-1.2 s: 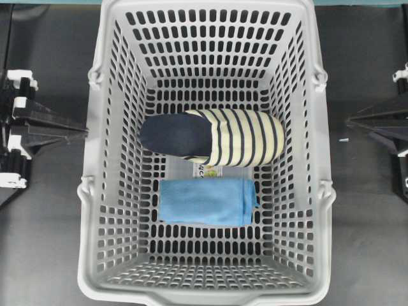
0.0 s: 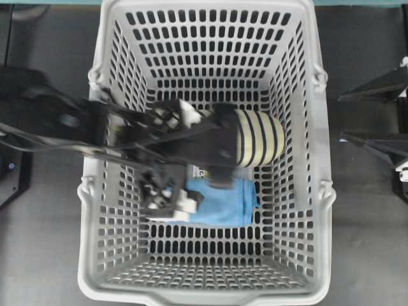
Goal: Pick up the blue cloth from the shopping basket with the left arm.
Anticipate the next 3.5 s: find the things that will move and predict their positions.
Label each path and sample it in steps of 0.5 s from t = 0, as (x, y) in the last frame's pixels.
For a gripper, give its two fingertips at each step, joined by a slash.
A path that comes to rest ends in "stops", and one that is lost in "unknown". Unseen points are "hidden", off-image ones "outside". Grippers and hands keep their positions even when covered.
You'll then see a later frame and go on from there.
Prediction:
blue cloth: (207, 202) (207, 203) (206, 197) (208, 185) (212, 173) (209, 174) (206, 174) (203, 174)
left gripper: (190, 135)/(180, 190) (199, 162)/(195, 204) (197, 175)/(194, 194) (191, 168)/(190, 175) (185, 154)/(184, 161) (183, 155)/(182, 161) (181, 155)/(180, 161) (180, 155)/(178, 161)
right gripper: (339, 98)/(340, 135) (339, 94)/(340, 130) (339, 93)/(340, 129) (342, 91)/(344, 129) (347, 90)/(348, 127) (349, 89)/(350, 127) (351, 89)/(352, 127) (352, 88)/(353, 126)

